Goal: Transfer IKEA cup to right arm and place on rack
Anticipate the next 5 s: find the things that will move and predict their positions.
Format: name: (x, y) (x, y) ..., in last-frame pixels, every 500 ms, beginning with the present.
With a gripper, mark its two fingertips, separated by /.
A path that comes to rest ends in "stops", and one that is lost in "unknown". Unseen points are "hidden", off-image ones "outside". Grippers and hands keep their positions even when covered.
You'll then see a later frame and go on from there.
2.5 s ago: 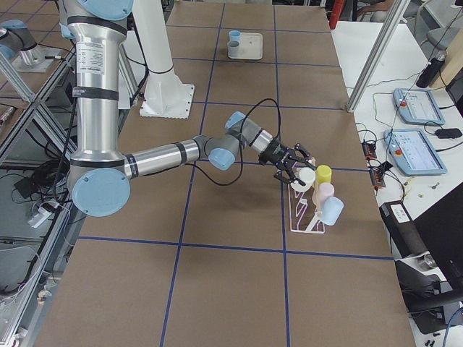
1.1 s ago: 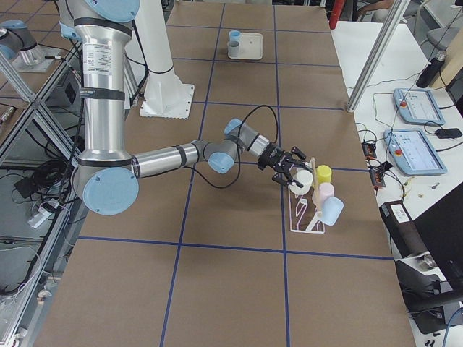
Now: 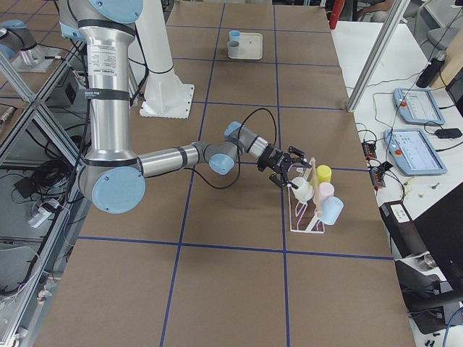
light blue cup: (234, 38) (234, 38) (234, 38) (234, 38) (234, 38) (234, 38) (234, 37) (235, 36) (243, 27) (249, 27) (254, 27)
robot's left gripper: outside outside/(261, 0) outside/(261, 3) (262, 15)/(257, 20) (250, 27)/(246, 33) (243, 27)/(239, 33) (239, 32)/(235, 36) (237, 33)/(237, 33) (244, 23)/(244, 23) (250, 22)/(249, 22) (256, 24)/(256, 24)
robot's right gripper: (299, 188)/(311, 169) (297, 175)/(310, 156) (282, 155)/(299, 146) (266, 122)/(282, 127) (258, 115)/(273, 122) (257, 111)/(272, 118) (257, 111)/(272, 119) (257, 110)/(272, 118) (257, 101)/(272, 108) (251, 81)/(266, 87) (239, 75)/(255, 80)

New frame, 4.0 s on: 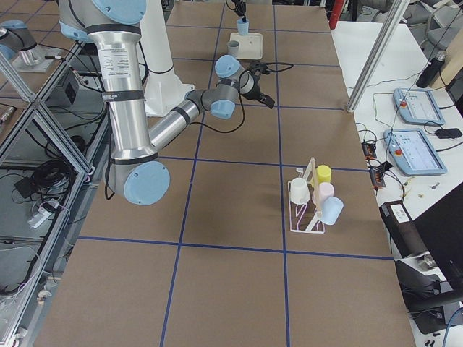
light blue cup: (243, 27) (249, 27) (255, 27) (250, 32) (243, 37) (238, 42) (237, 43) stops
robot's left gripper: (244, 23)/(244, 23) (250, 23)/(250, 23) (257, 24)/(257, 24) (256, 29)/(256, 29) (246, 38)/(246, 38) (240, 42)/(240, 42) (239, 43)/(238, 43) (238, 44)/(238, 44) stops
robot's right gripper: (257, 100)/(272, 108) (250, 80)/(266, 86) (239, 74)/(254, 80) (229, 66)/(245, 71) (227, 60)/(243, 64) (227, 60)/(243, 64) (227, 59)/(243, 62) (227, 57)/(243, 60) (227, 54)/(243, 57) stops

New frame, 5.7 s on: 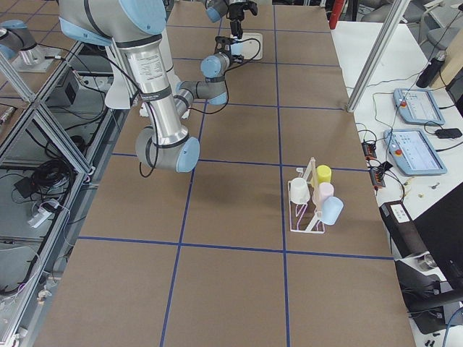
light blue cup: (234, 46) (248, 56) (261, 67) (275, 77) (291, 93) (297, 116) (301, 140) (302, 152) (301, 157) (298, 161) (296, 166)
robot's left gripper: (237, 47)/(236, 47) (243, 45)/(238, 40) (255, 33)/(251, 33) (264, 9)/(256, 14) outside/(257, 5) stops
robot's right gripper: (228, 54)/(240, 56) (231, 57)/(243, 59) (247, 66)/(259, 67) (269, 81)/(282, 78) (287, 100)/(301, 93) (293, 126)/(308, 116) (296, 145)/(310, 136) (299, 156)/(312, 146) (295, 164)/(308, 154) (293, 166)/(306, 157) (292, 170)/(305, 161)

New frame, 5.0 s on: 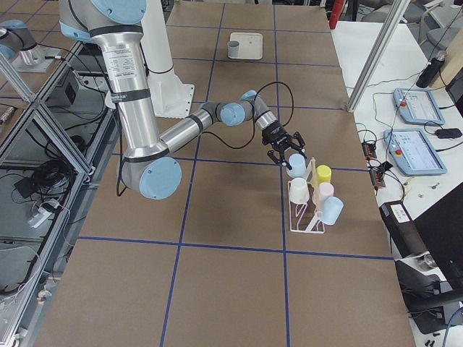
light blue cup: (296, 166) (295, 171) (294, 175) stops
grey cup: (234, 49) (234, 49) (234, 49) (234, 49) (234, 49) (234, 49) (234, 49) (236, 47) (237, 45) (242, 42) (247, 38)
robot's left gripper: outside/(257, 5) outside/(257, 5) outside/(258, 5) (264, 1)/(259, 7) (256, 22)/(253, 27) (243, 35)/(241, 41) (238, 37)/(236, 44) (236, 42)/(235, 44) (236, 42)/(236, 43) (249, 30)/(249, 30) (254, 31)/(254, 31)
robot's right gripper: (292, 170)/(305, 160) (291, 172)/(304, 162) (290, 165)/(307, 152) (285, 141)/(303, 129) (273, 117)/(289, 116) (267, 99)/(282, 105) (267, 99)/(281, 105) (267, 99)/(281, 105) (267, 99)/(281, 105) (264, 92)/(279, 98) (258, 84)/(273, 91)

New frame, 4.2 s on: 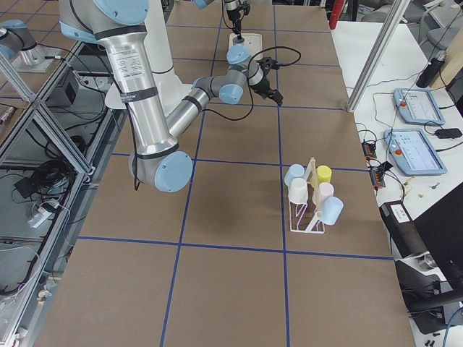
grey cup: (238, 45) (243, 41) (248, 37) (250, 36) (248, 40) (246, 44) (244, 46) (243, 48) (242, 50) (245, 54) (248, 59)
robot's left gripper: (240, 39)/(240, 40) (251, 30)/(251, 30) (254, 31)/(254, 31) (250, 34)/(250, 34) (248, 38)/(248, 38) (247, 41)/(247, 41) (245, 43)/(245, 43) (245, 45)/(245, 45) (244, 47)/(243, 47) (243, 47)/(243, 47) (246, 46)/(245, 44)
robot's right gripper: (266, 98)/(280, 104) (263, 88)/(278, 94) (254, 83)/(270, 90) (240, 67)/(256, 73) (235, 60)/(251, 66) (237, 60)/(253, 63) (237, 59)/(253, 61) (235, 57)/(252, 59) (235, 56)/(251, 58) stops

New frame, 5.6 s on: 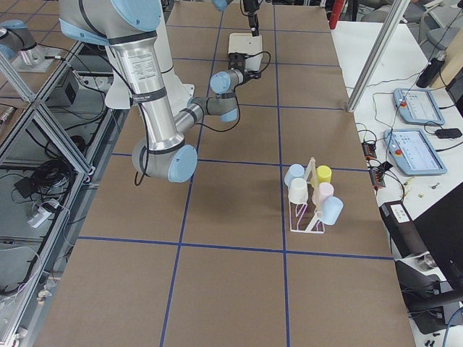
grey cup: (252, 64) (268, 96) (285, 129) (299, 160) (304, 186) (306, 197) (304, 198) (302, 200) (301, 200) (300, 202) (299, 205)
robot's left gripper: (257, 37)/(254, 37) (265, 12)/(259, 18) outside/(262, 1) stops
robot's right gripper: (247, 71)/(259, 72) (268, 93)/(280, 90) (287, 132)/(299, 122) (298, 171)/(310, 156) (306, 197)/(316, 182) (308, 207)/(317, 192) (305, 204)/(314, 189) (304, 207)/(312, 192) (304, 207)/(312, 192) (303, 207)/(311, 192) (300, 208)/(310, 188)

